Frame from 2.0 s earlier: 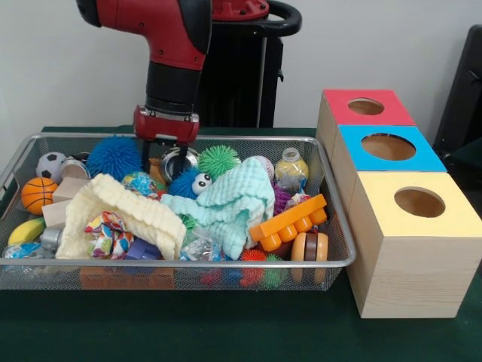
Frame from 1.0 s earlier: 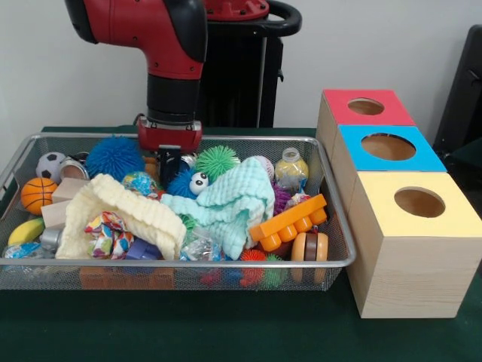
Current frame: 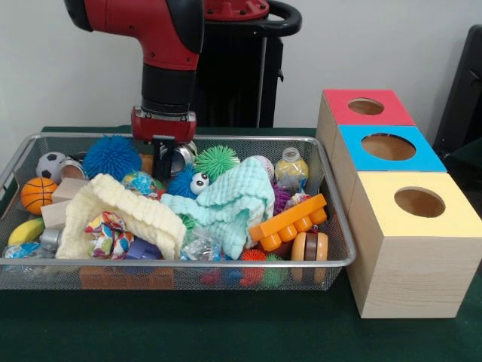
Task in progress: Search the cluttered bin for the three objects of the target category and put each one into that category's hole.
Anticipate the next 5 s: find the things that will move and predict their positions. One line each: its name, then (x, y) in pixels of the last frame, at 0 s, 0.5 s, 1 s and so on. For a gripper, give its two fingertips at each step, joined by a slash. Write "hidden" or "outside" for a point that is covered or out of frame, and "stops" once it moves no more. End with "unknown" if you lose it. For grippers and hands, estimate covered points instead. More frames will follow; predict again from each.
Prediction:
small brown plush animal: (149, 167) (149, 167) (146, 165) (141, 161) (141, 161) (143, 159) (146, 160) (149, 160) (152, 153) (183, 115) (230, 88)
glass jar with silver lid: (178, 158) (179, 158) (177, 162) (176, 163) (176, 163) (179, 163) (182, 162) (180, 162) (184, 159) (192, 151) (157, 162)
robot gripper: (157, 179)/(166, 179) (159, 179)/(168, 179) (143, 173)/(153, 174) (127, 164)/(138, 166) (127, 158)/(138, 160) (122, 157)/(151, 160) (124, 158)/(159, 161) (138, 158)/(157, 160) (144, 151)/(160, 153) (175, 113)/(192, 114) (222, 87)/(240, 88)

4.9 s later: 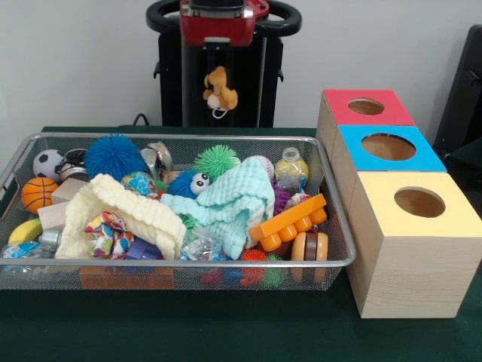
small brown plush animal: (220, 89) (273, 85) (343, 84) (383, 80) (371, 88) (367, 77) (358, 63) (346, 70) (357, 72) (365, 74) (360, 73)
glass jar with silver lid: (154, 162) (166, 162) stops
robot gripper: (211, 87)/(230, 89) (265, 84)/(283, 85) (335, 84)/(354, 84) (375, 79)/(395, 80) (363, 87)/(383, 88) (359, 76)/(378, 77) (350, 62)/(369, 63) (339, 69)/(357, 70) (351, 70)/(368, 72) (358, 73)/(375, 74) (353, 71)/(370, 73)

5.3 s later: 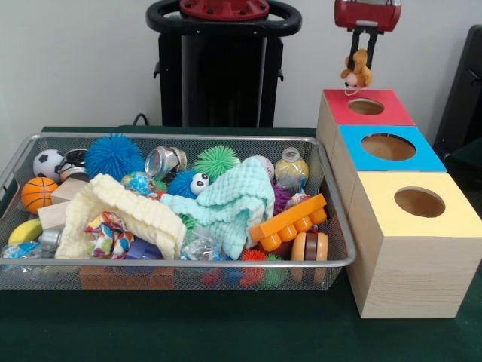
small brown plush animal: (357, 71) (366, 64) (375, 67) (378, 76) (376, 88) (368, 101) stops
robot gripper: (350, 69)/(368, 71) (358, 63)/(376, 65) (367, 66)/(385, 68) (367, 71)/(391, 74) (359, 75)/(393, 79) (348, 77)/(383, 81) (345, 84)/(381, 88) (336, 106)/(371, 111) (328, 125)/(363, 130) (329, 120)/(363, 125) (328, 112)/(361, 116)

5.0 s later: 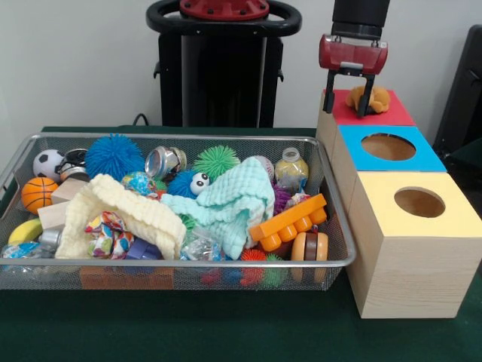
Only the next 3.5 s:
robot gripper: (328, 112)/(361, 116) (335, 103)/(344, 105) (332, 101)/(341, 102) (336, 94)/(345, 96) (344, 80)/(353, 82) (350, 67)/(360, 68) (354, 71)/(364, 73) (351, 78)/(361, 79)

